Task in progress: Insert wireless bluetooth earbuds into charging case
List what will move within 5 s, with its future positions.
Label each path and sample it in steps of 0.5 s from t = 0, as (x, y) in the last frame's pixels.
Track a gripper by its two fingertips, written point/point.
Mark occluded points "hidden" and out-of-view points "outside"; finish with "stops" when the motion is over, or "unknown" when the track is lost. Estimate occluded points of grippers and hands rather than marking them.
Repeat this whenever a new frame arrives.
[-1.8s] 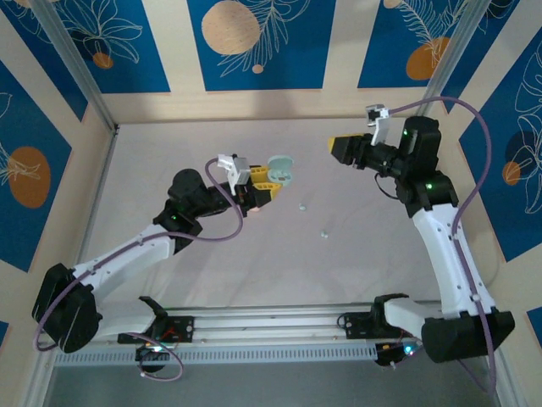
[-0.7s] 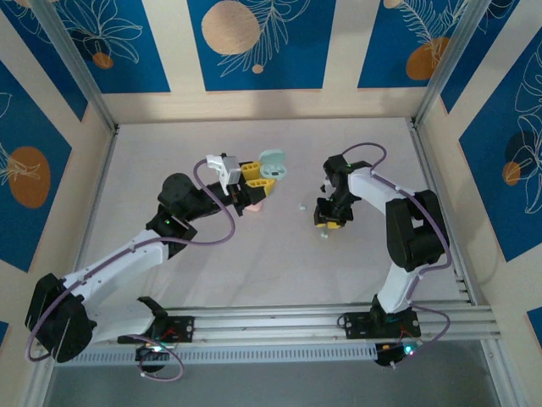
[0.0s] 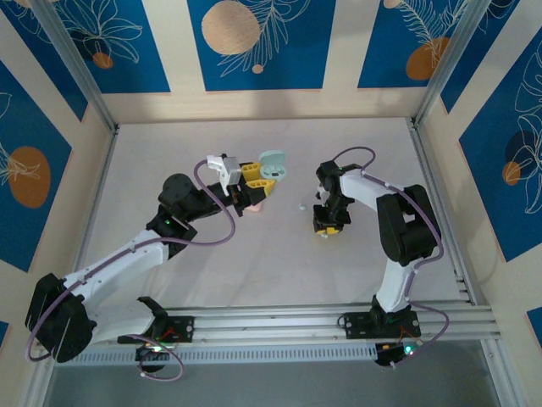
mint green earbud: (324, 234) (324, 234) (324, 234) (324, 234) (324, 234) (324, 234) (324, 234) (321, 233) (314, 229) (290, 195) (294, 189)
robot's right gripper: (325, 231)/(333, 231) (327, 232)/(334, 232) (326, 232)/(334, 231) (326, 231)/(334, 230) (325, 230)/(332, 229) (326, 230)/(332, 229) (327, 231)/(333, 230) (326, 231)/(332, 230) (316, 224)/(319, 224) (289, 190)/(291, 191) (290, 186)/(290, 188)

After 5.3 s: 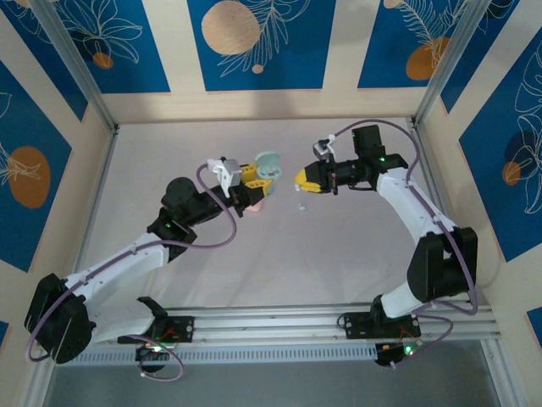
mint green earbud: (297, 186) (293, 181) (289, 176) (286, 174) (284, 173) stops
robot's right gripper: (297, 179)/(298, 181) (297, 165)/(298, 167) (290, 163)/(291, 164) (286, 165)/(287, 166) (284, 165)/(286, 166) (284, 164)/(287, 166) (285, 163)/(289, 165) (286, 162)/(292, 164) (287, 162)/(291, 163) (288, 160)/(295, 162) (316, 152)/(324, 157)

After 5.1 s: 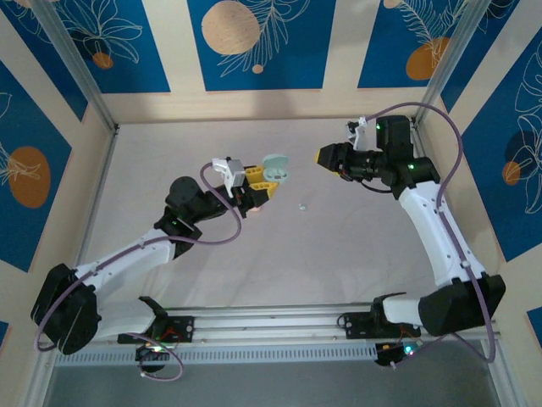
mint green earbud: (302, 207) (302, 207) (302, 207) (301, 209) (299, 215) stops
robot's right gripper: (320, 156)/(328, 161) (311, 195)/(319, 199) (305, 198)/(314, 199) (299, 201)/(307, 201) (290, 213)/(298, 212) (307, 202)/(315, 204) (301, 210)/(311, 215) (301, 213)/(309, 217) (301, 214)/(308, 218) stops

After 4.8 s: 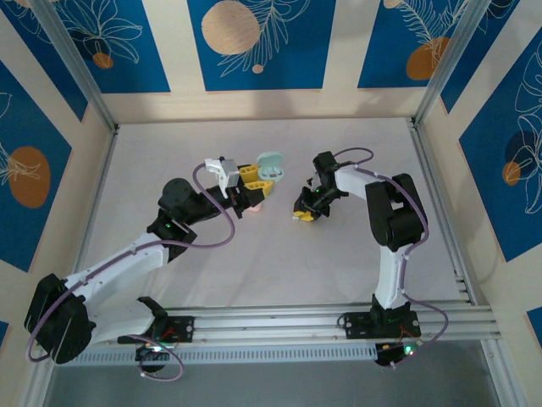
mint green charging case: (270, 167) (270, 167) (270, 167) (271, 168) (271, 168) (270, 171) (272, 176) (274, 179) stops
mint green earbud: (276, 173) (276, 173) (276, 173) (277, 174) (277, 175) (276, 177) (277, 181) (279, 185) (279, 186) hidden hidden
mint green earbud: (296, 217) (294, 217) (293, 216) (292, 211) (293, 202) (298, 189) (296, 180) (285, 178) (276, 181) (272, 183) (270, 184)
robot's left gripper: (266, 171)/(270, 179) (266, 171)/(270, 179) (266, 171)/(270, 179) (267, 172)/(272, 180) (267, 173)/(271, 180) (266, 175)/(271, 182) (267, 179)/(272, 186) (269, 184)/(274, 191) stops
robot's right gripper: (300, 214)/(305, 217) (297, 213)/(303, 216) (297, 213)/(302, 216) (295, 212)/(300, 214) (300, 194)/(304, 196) (303, 185)/(307, 186) (304, 170)/(309, 172) (291, 169)/(295, 170) (281, 173)/(286, 174) (277, 177)/(282, 178) (274, 178)/(280, 178)

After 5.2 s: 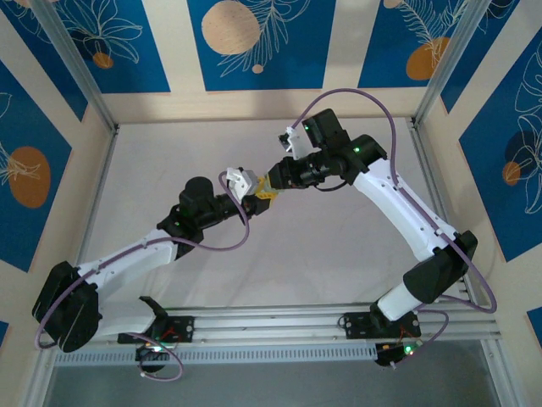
mint green earbud: (269, 184) (269, 184) (271, 179) (272, 175) (273, 174) (274, 174) (274, 175) hidden hidden hidden hidden
robot's left gripper: (269, 185)/(274, 192) (269, 184)/(274, 192) (270, 178)/(275, 186) (272, 174)/(276, 182) (274, 173)/(278, 181) (274, 173)/(278, 181) (274, 174)/(278, 181) (274, 174)/(278, 181) (273, 172)/(278, 180) stops
robot's right gripper: (273, 179)/(280, 179) (274, 177)/(282, 177) (304, 157)/(312, 160) (312, 143)/(321, 151) (300, 134)/(307, 144) (285, 141)/(293, 150) (275, 151)/(284, 159) (275, 154)/(284, 161) (284, 159)/(290, 169) (277, 166)/(281, 175) (278, 167)/(279, 172)

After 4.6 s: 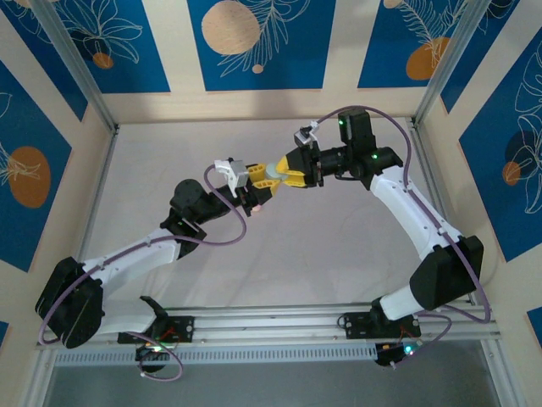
mint green charging case: (276, 172) (281, 182) (285, 192) (282, 211) (278, 215) stops
robot's left gripper: (273, 170)/(278, 178) (272, 170)/(279, 180) (255, 162)/(272, 181) (229, 159)/(254, 174) (224, 159)/(251, 173) (225, 160)/(252, 173) (210, 163)/(242, 172) (154, 183)/(188, 180) (149, 199)/(181, 198) (158, 200)/(188, 200) (154, 192)/(184, 191)
robot's right gripper: (277, 167)/(280, 174) (279, 167)/(281, 172) (292, 173)/(294, 178) (285, 207)/(288, 212) (280, 210)/(284, 214) (281, 210)/(290, 218) (311, 180)/(325, 188) (369, 187)/(393, 196) (349, 191)/(372, 193) (347, 189)/(374, 190) (347, 188)/(375, 190)

